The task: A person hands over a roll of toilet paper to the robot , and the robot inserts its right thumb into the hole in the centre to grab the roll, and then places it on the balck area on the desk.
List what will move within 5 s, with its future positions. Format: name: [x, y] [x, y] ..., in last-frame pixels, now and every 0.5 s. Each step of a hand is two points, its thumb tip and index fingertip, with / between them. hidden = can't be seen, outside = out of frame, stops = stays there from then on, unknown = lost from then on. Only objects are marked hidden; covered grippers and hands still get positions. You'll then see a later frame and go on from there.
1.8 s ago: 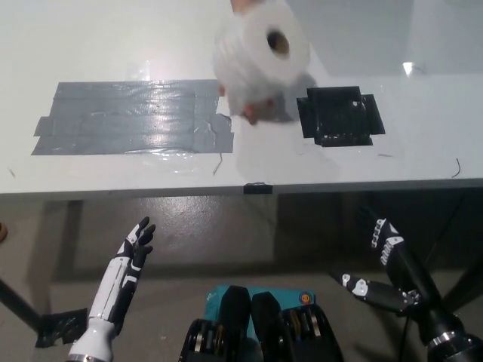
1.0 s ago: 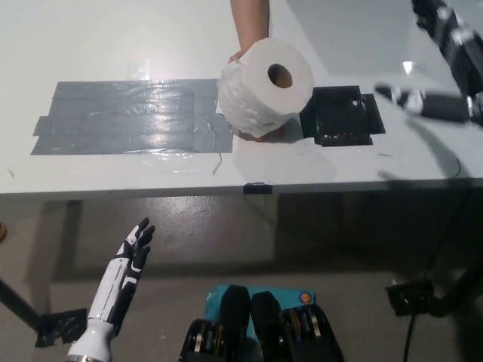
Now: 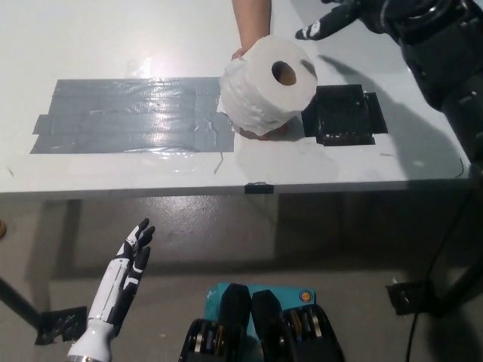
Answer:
white toilet paper roll: [268, 85] [268, 86] [268, 86] [269, 87] [270, 87] [270, 88] [271, 88] [271, 88] [271, 90] [271, 93] [266, 99]
left robot hand: [147, 248]/[152, 228] [149, 247]/[154, 227] [149, 247]/[154, 227] [149, 248]/[155, 227] [151, 249]/[155, 227] [150, 248]/[155, 227] [151, 249]/[156, 227] [152, 249]/[157, 228] [155, 251]/[160, 228] [158, 253]/[161, 227] [160, 252]/[163, 226]
right robot hand: [296, 35]/[308, 0] [291, 51]/[296, 0] [293, 56]/[299, 5] [294, 65]/[300, 11] [291, 85]/[295, 21] [289, 85]/[292, 20] [290, 77]/[293, 10] [287, 77]/[291, 11] [279, 85]/[278, 23] [277, 92]/[278, 33] [275, 101]/[290, 57]

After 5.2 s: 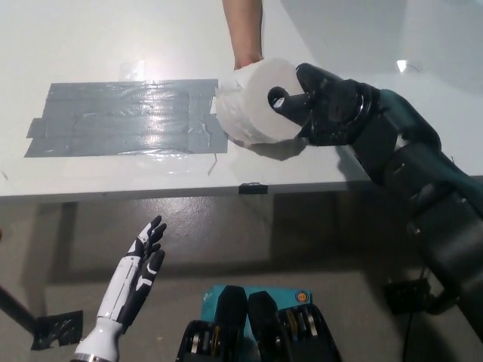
white toilet paper roll: [262, 101] [264, 97] [281, 62] [317, 19] [352, 15] [387, 72] [380, 88] [368, 96] [351, 89] stops
left robot hand: [161, 251]/[165, 225] [161, 242]/[166, 217] [160, 242]/[166, 218] [162, 244]/[166, 218] [161, 244]/[164, 218] [161, 245]/[164, 219] [164, 247]/[164, 219] [162, 246]/[164, 221] [164, 247]/[164, 221] [169, 247]/[167, 220] [165, 233]/[168, 209]
right robot hand: [273, 105]/[297, 71] [278, 103]/[303, 70] [298, 70]/[329, 63] [333, 20]/[362, 18] [371, 12]/[398, 7] [399, 73]/[427, 41] [389, 91]/[411, 51] [375, 97]/[378, 51] [365, 81]/[366, 25] [356, 35]/[366, 4] [347, 9]/[369, 0]
human hand: [232, 127]/[257, 137] [230, 124]/[255, 134] [235, 103]/[258, 110] outside outside outside outside outside outside outside outside

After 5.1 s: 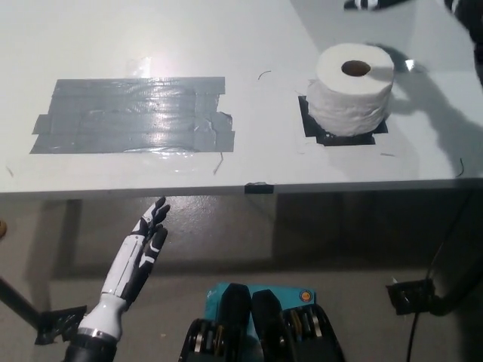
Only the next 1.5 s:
left robot hand: [164, 229]/[168, 206] [165, 228]/[169, 208] [167, 213]/[171, 193] [171, 189]/[175, 165]
right robot hand: [345, 5]/[370, 0] [337, 122]/[350, 31] [321, 207]/[331, 108] [330, 229]/[370, 125]

